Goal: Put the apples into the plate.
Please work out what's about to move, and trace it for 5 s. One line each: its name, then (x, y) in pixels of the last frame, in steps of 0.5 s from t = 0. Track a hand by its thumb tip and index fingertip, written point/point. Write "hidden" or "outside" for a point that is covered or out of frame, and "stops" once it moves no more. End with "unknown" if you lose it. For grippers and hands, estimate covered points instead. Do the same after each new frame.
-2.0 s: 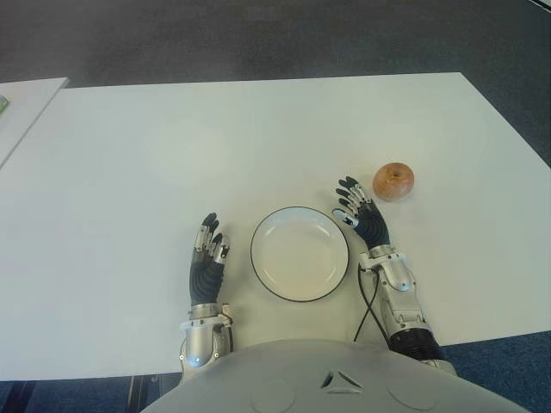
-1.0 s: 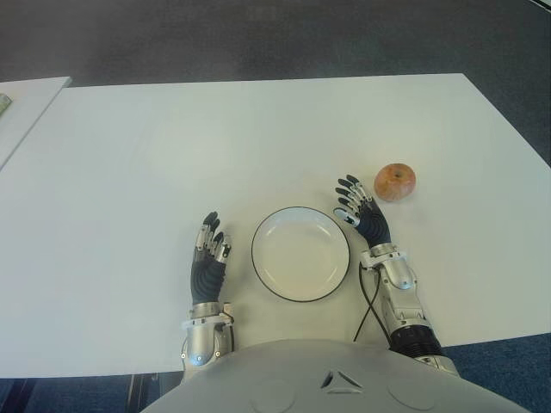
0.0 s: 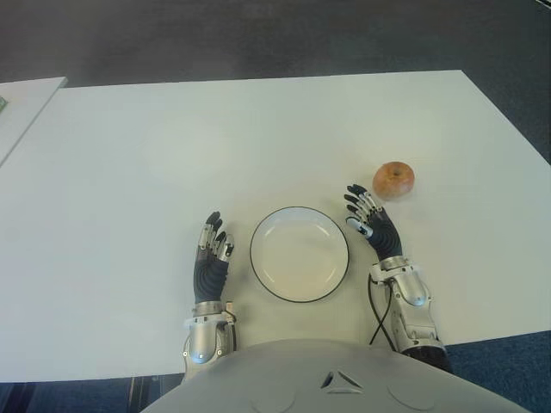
left robot hand: (230, 235)/(218, 213) (231, 235)/(219, 213) (231, 233)/(219, 211) (231, 231)/(219, 209) (221, 232)/(210, 207) (221, 231)/(210, 206) (221, 229)/(211, 205) (219, 227)/(210, 204) (217, 227)/(209, 204) (216, 226)/(208, 204) (212, 226)/(204, 205)
right robot hand: (348, 220)/(353, 185) (344, 200)/(356, 144) (340, 191)/(348, 128) (337, 181)/(341, 115) (353, 173)/(357, 117) (361, 175)/(368, 120) (369, 177)/(378, 125) (369, 181)/(377, 132) (371, 182)/(378, 136) (366, 187)/(373, 142) (364, 190)/(371, 146)

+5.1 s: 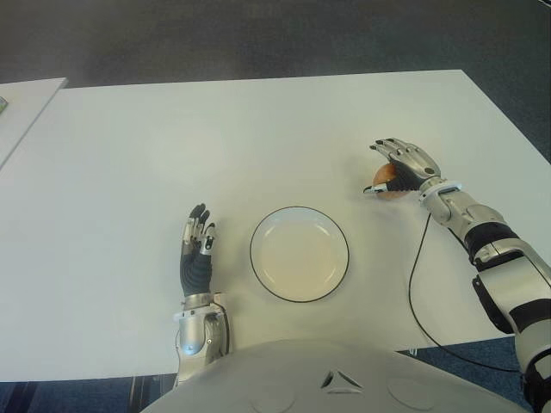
right robot hand: (363, 191)/(370, 146) (361, 191)/(368, 148) (361, 193)/(368, 150) (363, 196)/(370, 151) (365, 197)/(371, 152) (366, 198)/(373, 155) (368, 200)/(377, 165) (370, 199)/(380, 166) (372, 199)/(383, 168) stops

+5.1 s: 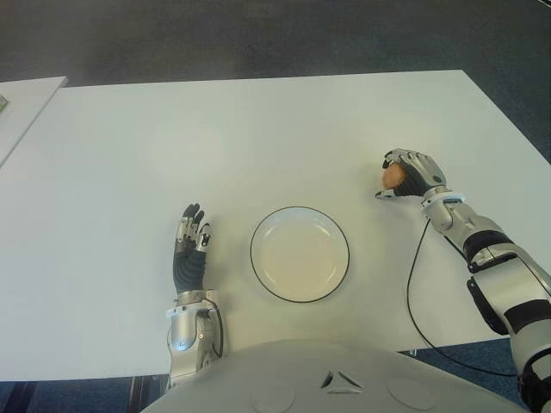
right robot hand: (375, 196)/(384, 167) (375, 194)/(385, 167) (375, 194)/(385, 167) (375, 194)/(385, 167) (375, 194)/(385, 167) (375, 194)/(385, 167) (375, 194)/(385, 167) (375, 194)/(385, 167) (374, 194)/(385, 167) (374, 192)/(384, 165) (373, 183)/(384, 156)

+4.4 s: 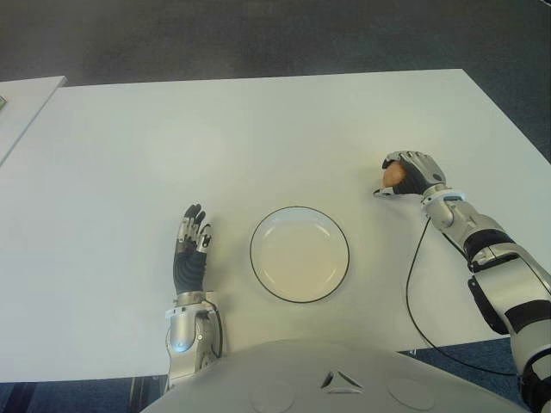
right robot hand: (374, 194)/(384, 167) (373, 185)/(384, 157) (373, 177)/(383, 148) (373, 167)/(383, 136) (371, 166)/(380, 134) (370, 168)/(378, 135) (368, 177)/(371, 138) (367, 179)/(370, 144) (369, 181)/(371, 146) (370, 181)/(373, 147) (371, 181)/(375, 148)

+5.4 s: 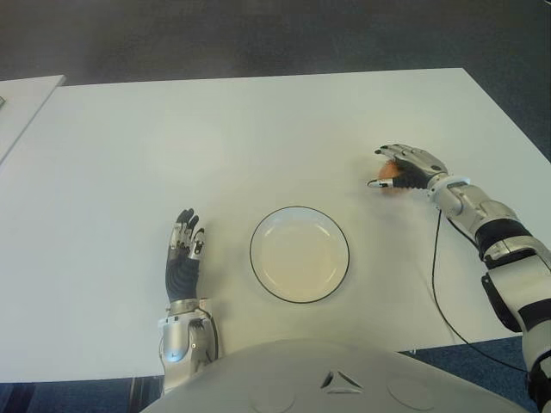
left robot hand: (201, 231)/(192, 209) (198, 235)/(189, 214) (195, 240)/(186, 219) (194, 244)/(184, 224) (194, 247)/(185, 225) (194, 249)/(185, 227) (196, 250)/(187, 227) (197, 250)/(188, 225) (195, 250)/(187, 225) stops
right robot hand: (368, 184)/(375, 151) (366, 184)/(377, 149) (365, 183)/(377, 148) (364, 183)/(378, 148) (365, 185)/(378, 149) (366, 187)/(378, 149) (368, 191)/(377, 152) stops

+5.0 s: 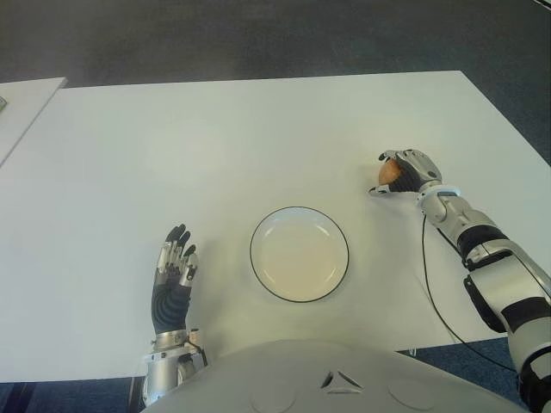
red apple: (399, 174) (399, 174) (399, 174) (398, 174) (398, 174) (398, 174) (398, 174) (398, 173) (399, 170) (399, 166) (397, 153)
right robot hand: (369, 192)/(380, 159) (369, 192)/(380, 160) (369, 192)/(381, 162) (368, 192)/(381, 164) (368, 192)/(381, 164) (368, 192)/(381, 164) (368, 192)/(381, 164) (369, 192)/(380, 164) (371, 190)/(380, 160) (374, 189)/(379, 156) (373, 178)/(376, 142)

